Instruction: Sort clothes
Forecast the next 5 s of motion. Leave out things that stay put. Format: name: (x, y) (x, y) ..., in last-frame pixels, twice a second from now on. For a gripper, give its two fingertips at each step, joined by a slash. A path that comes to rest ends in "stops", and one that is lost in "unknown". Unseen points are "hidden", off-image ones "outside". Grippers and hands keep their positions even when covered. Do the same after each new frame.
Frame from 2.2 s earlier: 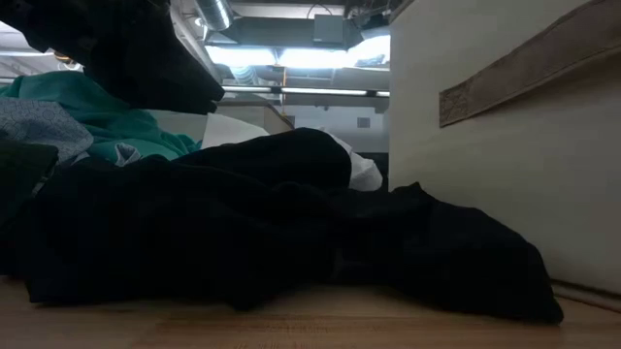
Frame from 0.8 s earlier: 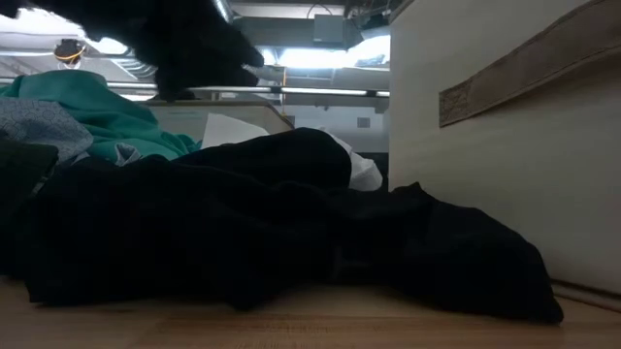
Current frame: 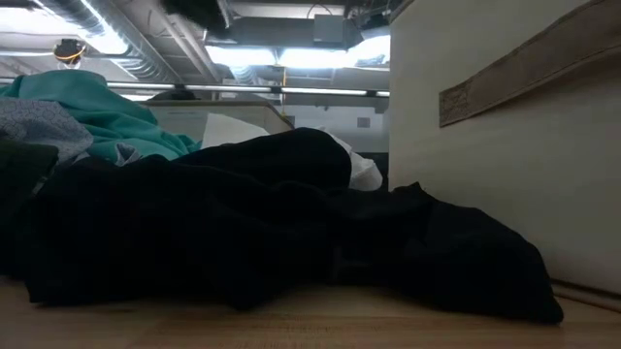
teal green garment: (97, 131) (97, 131) (97, 131) (97, 139) (99, 142) (152, 97) (216, 62) (234, 45) (228, 30) (219, 64) (220, 89)
light blue patterned shirt: (82, 174) (82, 174) (82, 174) (85, 178) (87, 180) (93, 179) stops
left gripper: (225, 23)/(215, 27) (170, 64)/(163, 60) (153, 114)/(147, 107) (142, 168)/(138, 159) (138, 189)/(135, 185) outside outside outside outside outside (223, 70)/(218, 69)

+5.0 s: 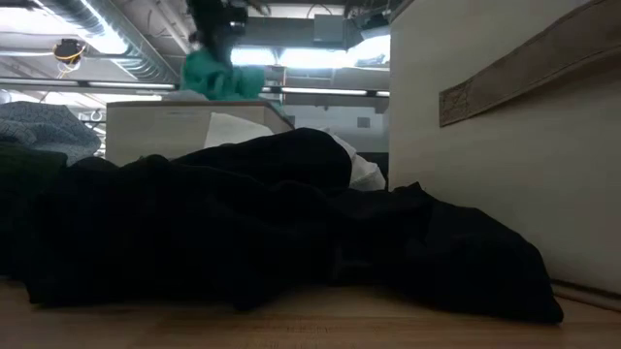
teal green garment: (220, 89) (209, 111) hidden hidden hidden hidden hidden hidden hidden hidden hidden
left gripper: (223, 70)/(218, 69) (230, 125)/(224, 124) (232, 138)/(222, 137) (236, 109)/(220, 110) (260, 47)/(239, 51) (285, 78)/(264, 82) (311, 133)/(291, 135) (310, 164)/(292, 164) (301, 189)/(287, 188) (294, 198)/(284, 196) (294, 151)/(289, 151)

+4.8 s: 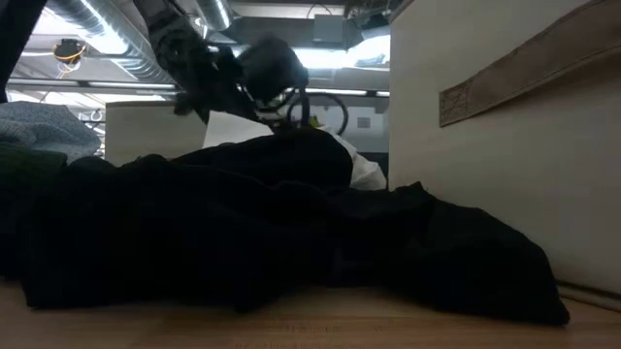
bright blue garment: hidden (303, 94) (273, 43) (235, 50) hidden hidden hidden hidden hidden hidden hidden
white garment: (289, 159) (289, 159) (289, 159) (289, 159) (289, 159) (289, 159) (289, 159) (289, 159) (289, 159) (296, 166) (294, 181)
left gripper: (290, 189)/(285, 188) (301, 95)/(295, 95) (274, 17)/(268, 18) (239, 28)/(233, 29) (234, 87)/(223, 87) (234, 107)/(218, 107) (242, 66)/(228, 67) outside (247, 37)/(233, 41) (281, 125)/(247, 129) (275, 191)/(251, 192)

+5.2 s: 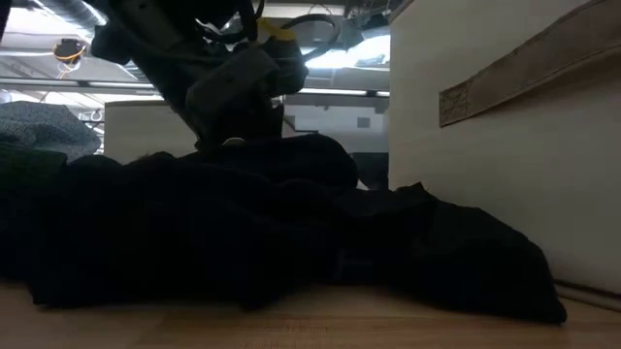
white garment: (291, 189) (277, 114) (271, 60) (272, 56) (276, 51) (317, 32) (374, 10) hidden hidden hidden hidden
black garment: (278, 232) (268, 229) stops
left gripper: (262, 211)/(250, 209) (269, 86)/(263, 87) outside outside outside outside (248, 16)/(239, 20) (250, 21)/(242, 26) (252, 28)/(246, 37) (255, 34)/(254, 54) (206, 50)/(201, 61)

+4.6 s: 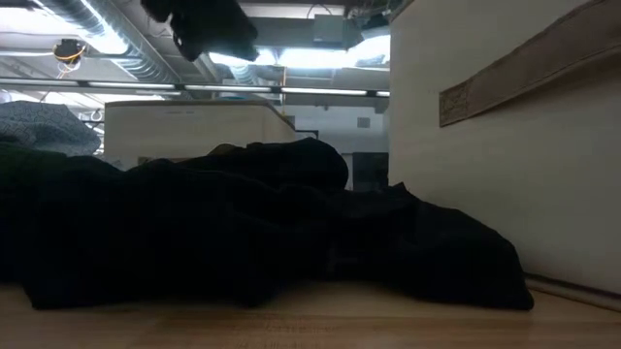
black garment: (264, 228) (264, 228) (264, 228) (264, 228) (252, 229) (235, 227) (202, 187) (265, 65) hidden hidden hidden
left gripper: (256, 35)/(255, 57) (193, 53)/(187, 62) (133, 14)/(125, 23) (107, 4)/(100, 11) (108, 3)/(102, 10) (110, 3)/(103, 9) (110, 2)/(103, 9) (110, 3)/(103, 10) (112, 3)/(105, 11) stops
right gripper: outside outside outside (271, 147)/(276, 128) (293, 210)/(292, 195) (305, 243)/(301, 234) (284, 122)/(281, 117) outside outside outside outside

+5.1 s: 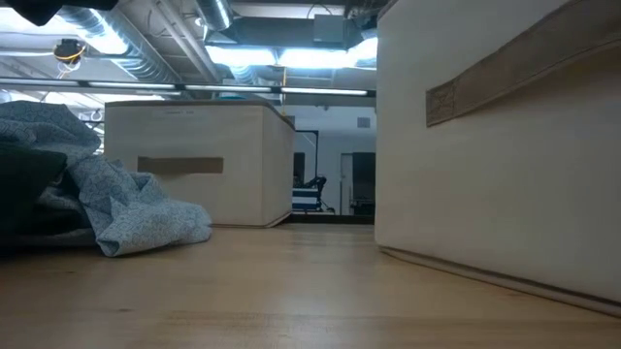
light blue patterned shirt: (95, 179) (95, 179) (95, 179) (95, 179) (95, 179) (89, 180) (81, 181) (81, 181) (94, 175) (156, 127) (208, 87)
dark green garment: (23, 197) (23, 197) (23, 197) (23, 197) (23, 197) (28, 200) (38, 205) (49, 210) (49, 208) (65, 198) (91, 207)
left gripper: (117, 2)/(111, 10) (131, 6)/(125, 15) (145, 10)/(139, 19) (176, 67)/(170, 67) (167, 135)/(161, 128) (139, 178)/(133, 171) (126, 211)/(119, 204) (127, 222)/(122, 217) (144, 199)/(140, 196) outside outside
right gripper: outside outside outside (319, 16)/(324, 35) (304, 55)/(309, 71) (293, 89)/(298, 101) (293, 102)/(299, 112) (296, 116)/(302, 124) (297, 117)/(303, 126) (297, 117)/(303, 126) (293, 110)/(299, 118)

